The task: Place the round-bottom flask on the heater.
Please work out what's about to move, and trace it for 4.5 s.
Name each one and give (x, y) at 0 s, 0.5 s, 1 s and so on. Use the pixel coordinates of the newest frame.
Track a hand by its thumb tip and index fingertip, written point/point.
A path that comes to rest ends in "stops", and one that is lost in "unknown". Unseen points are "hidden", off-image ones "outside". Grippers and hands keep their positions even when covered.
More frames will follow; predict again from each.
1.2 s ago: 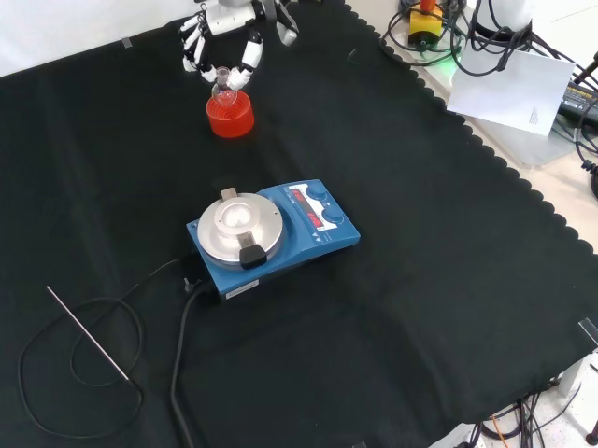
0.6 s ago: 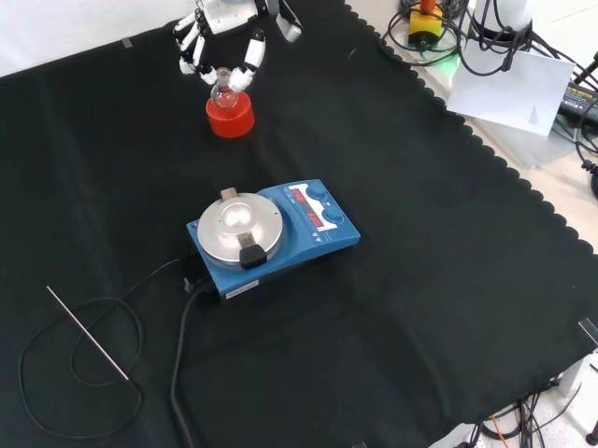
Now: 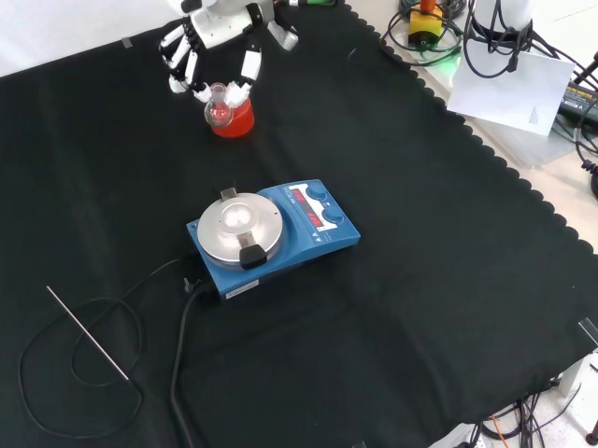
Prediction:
clear round-bottom flask: (219, 108) (219, 134) (224, 161) (228, 176) (231, 191) (235, 205) (236, 207) stops
white robot hand: (228, 101)/(208, 97) (229, 126)/(209, 124) (235, 152)/(214, 153) (238, 165)/(217, 168) (241, 178)/(220, 182) (244, 191)/(223, 197) (245, 193)/(225, 198) (249, 191)/(221, 198) (253, 187)/(214, 197) (257, 184)/(208, 196)

